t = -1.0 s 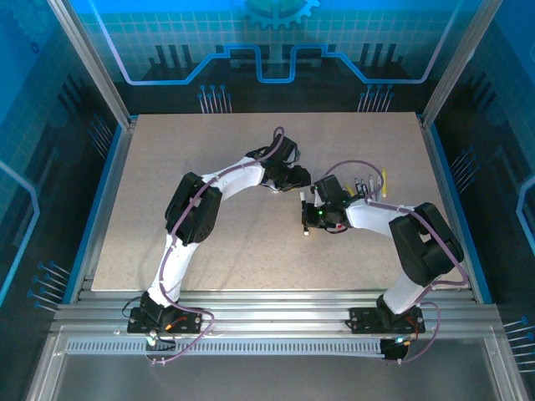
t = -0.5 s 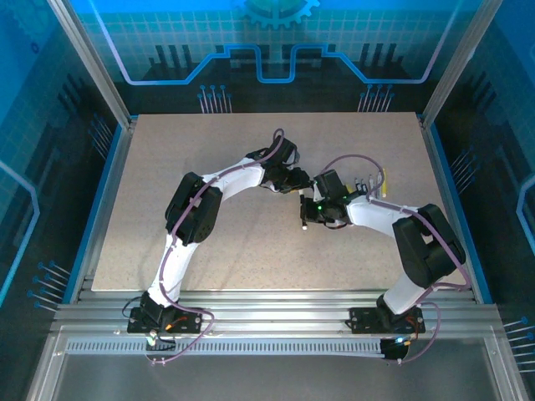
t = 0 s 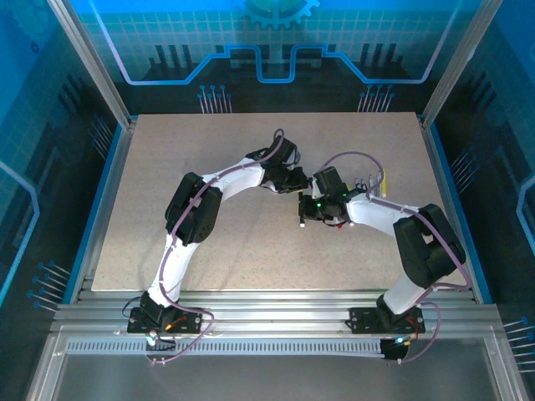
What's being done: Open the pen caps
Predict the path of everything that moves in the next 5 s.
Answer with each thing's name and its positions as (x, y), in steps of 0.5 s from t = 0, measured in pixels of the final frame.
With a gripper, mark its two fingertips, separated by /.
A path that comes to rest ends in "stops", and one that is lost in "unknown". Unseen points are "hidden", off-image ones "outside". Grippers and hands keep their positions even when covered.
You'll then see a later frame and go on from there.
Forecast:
black marker pen with white end: (301, 207) (302, 208) (303, 209) (307, 236) (324, 214) (325, 208) (327, 211) stops
translucent white pen cap: (300, 189) (301, 189) (302, 190) (300, 164) (299, 171) (302, 189) (304, 191) stops
robot's left gripper: (302, 188)/(305, 187) (302, 190)/(305, 189) (303, 187)/(306, 187) (304, 158)/(307, 158) (299, 171)/(302, 171) (301, 188)/(304, 188) (300, 189)/(306, 188) (299, 189)/(306, 188) (294, 168)/(302, 168) (246, 164)/(276, 171) (196, 179)/(229, 184)
robot's right gripper: (301, 211)/(302, 211) (297, 213)/(305, 214) (300, 213)/(301, 214) (303, 250)/(305, 250) (321, 220)/(323, 220) (324, 213)/(326, 212) (323, 214)/(331, 214) (324, 214)/(333, 214) (328, 201)/(339, 201) (310, 197)/(340, 193) (298, 198)/(327, 189)

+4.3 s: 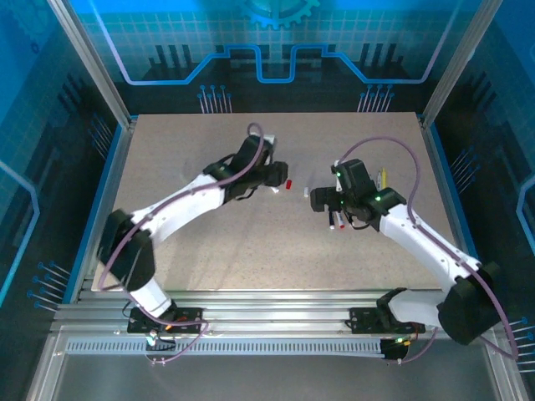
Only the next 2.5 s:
robot's left gripper: (265, 167)/(282, 169) (229, 170)/(259, 180) (155, 192)/(186, 187) (164, 194)/(194, 191) (167, 191)/(196, 189) (168, 186)/(197, 184)
robot's right gripper: (317, 197)/(348, 195) (299, 203)/(328, 195) (294, 193)/(323, 183) (325, 185)/(356, 181) (353, 182)/(384, 180) (346, 190)/(375, 187)

